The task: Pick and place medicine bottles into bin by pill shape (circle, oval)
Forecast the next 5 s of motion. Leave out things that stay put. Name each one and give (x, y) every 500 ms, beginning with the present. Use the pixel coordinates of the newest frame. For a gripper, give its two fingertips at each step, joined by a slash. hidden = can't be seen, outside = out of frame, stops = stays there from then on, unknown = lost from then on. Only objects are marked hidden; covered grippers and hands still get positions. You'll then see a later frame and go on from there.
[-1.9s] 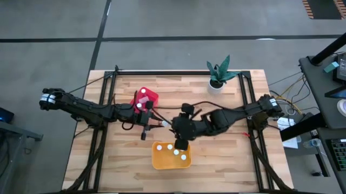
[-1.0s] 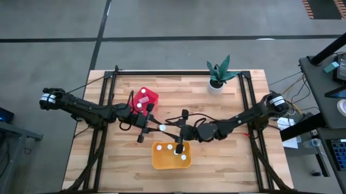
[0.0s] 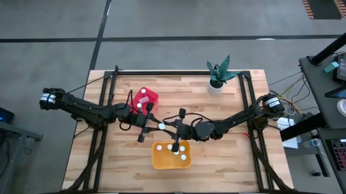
white-capped medicine bottle: (161, 127) (165, 127) (168, 127) (170, 126) (170, 126) (170, 126) (169, 120) (158, 102) (150, 92) stops
robot's left gripper: (165, 125)/(164, 129) (165, 124)/(164, 130) (164, 124)/(162, 133) (169, 120)/(167, 129) (173, 122)/(172, 130) (173, 124)/(172, 128) (171, 118)/(171, 122) (161, 99)/(162, 102) (151, 89)/(153, 91) stops
robot's right gripper: (160, 128)/(160, 124) (160, 128)/(160, 124) (166, 128)/(167, 125) (170, 128)/(171, 125) (170, 128)/(171, 125) (170, 128)/(171, 124) (172, 128)/(175, 119) (186, 119)/(188, 110) (189, 120)/(191, 111) stops

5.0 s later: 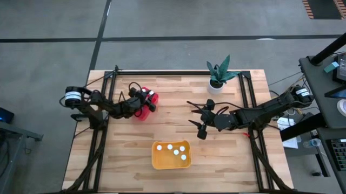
white-capped medicine bottle: (151, 94) (151, 94) (151, 99) (151, 104) stops
robot's left gripper: (151, 91)/(154, 93) (151, 91)/(154, 93) (150, 90)/(155, 93) (152, 91)/(156, 96) (145, 99)/(148, 105) (138, 101)/(139, 104) (134, 103)/(134, 103) (134, 104)/(134, 104) (136, 108)/(136, 108) stops
robot's right gripper: (188, 120)/(191, 112) (188, 120)/(191, 112) (188, 120)/(191, 112) (190, 124)/(192, 115) (198, 121)/(199, 112) (205, 109)/(207, 101) (213, 109)/(214, 101) (216, 110)/(218, 102) (218, 111)/(219, 104) (218, 108)/(219, 103) (218, 108)/(219, 103)

